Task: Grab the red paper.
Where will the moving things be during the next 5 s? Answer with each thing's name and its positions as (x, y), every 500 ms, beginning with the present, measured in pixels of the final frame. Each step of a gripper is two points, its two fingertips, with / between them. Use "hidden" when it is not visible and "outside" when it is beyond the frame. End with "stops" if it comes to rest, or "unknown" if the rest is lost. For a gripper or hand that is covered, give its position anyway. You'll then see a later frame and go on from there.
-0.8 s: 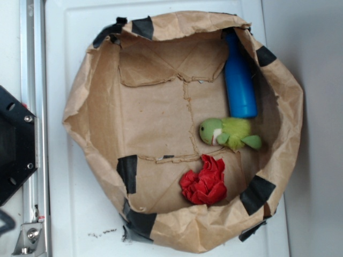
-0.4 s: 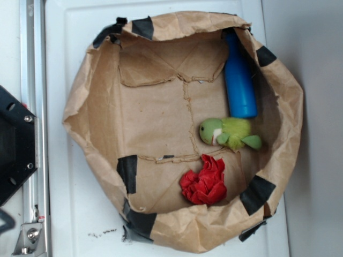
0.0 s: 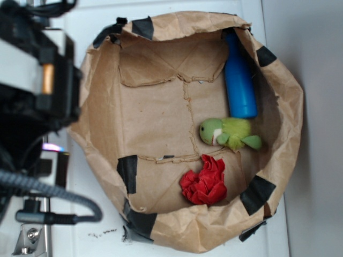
crumpled red paper: (204, 182) (204, 182) (204, 182) (204, 182) (204, 182) (204, 182) (204, 182) (204, 182) (204, 182) (199, 190) (202, 191)
black robot gripper: (58, 163)/(62, 48) (88, 174)/(129, 77) (111, 177)/(175, 94) (124, 168)/(189, 94) (137, 158)/(203, 93) (170, 153)/(230, 97) (204, 147)/(256, 102) (167, 167)/(235, 130) (171, 174)/(237, 140) (166, 194)/(229, 170) (169, 194)/(223, 176)

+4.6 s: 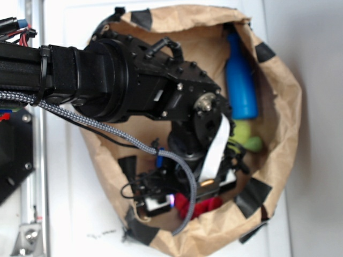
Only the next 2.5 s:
crumpled red paper: (198, 193) (202, 190) (207, 187) (208, 165) (207, 130) (206, 103)
black robot gripper: (162, 200)/(225, 179) (171, 192)/(222, 175) (180, 185)/(219, 172) (185, 166)/(215, 151) (187, 140)/(210, 118) (189, 119)/(206, 92)

